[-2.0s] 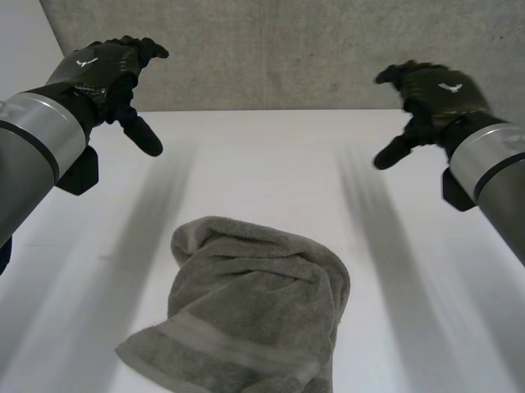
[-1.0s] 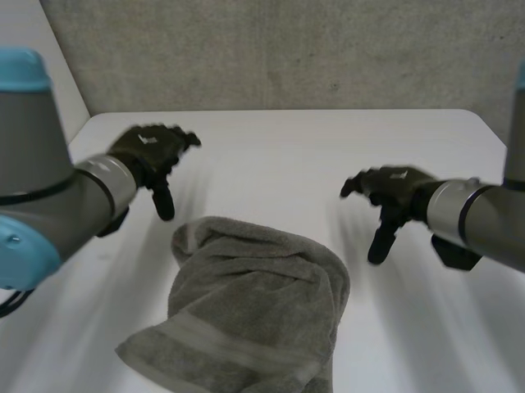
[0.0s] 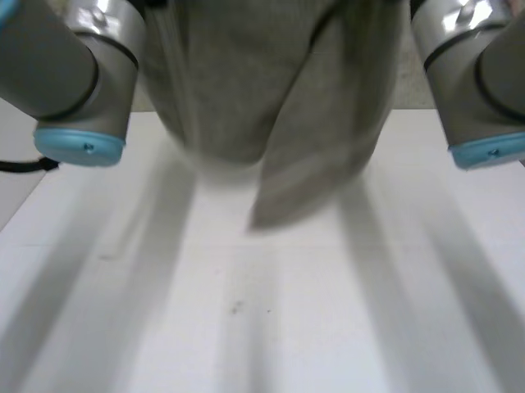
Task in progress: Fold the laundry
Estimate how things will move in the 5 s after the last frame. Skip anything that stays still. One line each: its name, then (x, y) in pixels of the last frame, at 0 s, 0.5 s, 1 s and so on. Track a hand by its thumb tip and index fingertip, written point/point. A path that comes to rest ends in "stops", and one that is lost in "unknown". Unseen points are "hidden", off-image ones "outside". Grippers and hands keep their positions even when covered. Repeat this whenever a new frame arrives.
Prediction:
grey towel: (275, 86) (287, 190) (271, 217) (271, 217) (271, 217) (267, 208) (272, 203) (275, 210) (278, 230) stops
left robot hand: outside (195, 219)/(210, 190) (168, 285)/(203, 228) (153, 300)/(196, 223) (162, 294)/(198, 217) (189, 289)/(214, 216) (199, 274)/(218, 227) (184, 255)/(198, 231) (177, 270)/(193, 242) (175, 273)/(191, 246) (172, 273)/(189, 246)
right robot hand: outside (317, 254)/(294, 224) (346, 233)/(314, 180) (340, 231)/(301, 195) (322, 255)/(293, 232) (325, 211)/(310, 195) (348, 212)/(335, 196) (349, 250)/(327, 228) (359, 235)/(331, 202) (357, 237)/(324, 204) (353, 230)/(329, 208)

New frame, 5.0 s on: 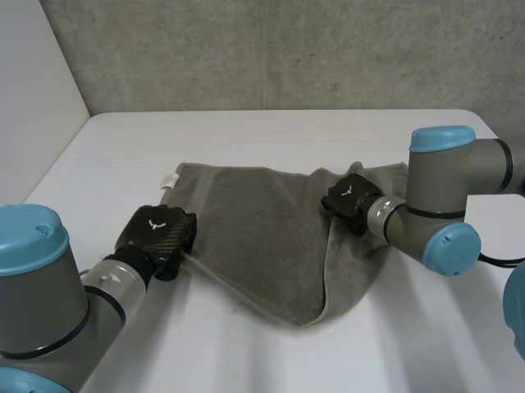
grey towel: (279, 232) (279, 156) (279, 172) (280, 189) (281, 206) (292, 232) (298, 248) (293, 247) (288, 247) (342, 255) (337, 260)
left robot hand: (172, 273)/(189, 246) (94, 151)/(112, 117) (113, 182)/(130, 152) (132, 213)/(147, 186) (151, 245)/(164, 221) (162, 223)/(176, 201) (163, 211)/(177, 181) (150, 215)/(162, 164) (136, 219)/(146, 146) (135, 222)/(144, 144) (140, 224)/(149, 146)
right robot hand: (353, 230)/(329, 208) (486, 125)/(459, 88) (462, 168)/(435, 134) (439, 210)/(411, 180) (415, 253)/(387, 225) (422, 237)/(401, 212) (429, 238)/(411, 212) (435, 264)/(416, 231) (440, 290)/(420, 250) outside outside

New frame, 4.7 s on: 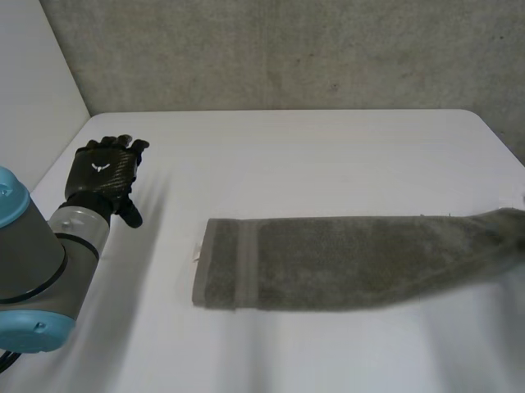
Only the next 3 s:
grey towel: (369, 259) (315, 260) (283, 261) (284, 260) (270, 257) (247, 258) (246, 263)
left robot hand: (136, 223)/(145, 145) (142, 225)/(152, 146) (186, 244)/(206, 165) (235, 265)/(260, 190) (197, 258)/(211, 184) (186, 254)/(202, 173) (235, 240)/(253, 158)
right robot hand: outside outside (297, 303)/(263, 243) (379, 302)/(352, 246) (322, 290)/(300, 257) (251, 282)/(227, 242) (321, 269)/(296, 200)

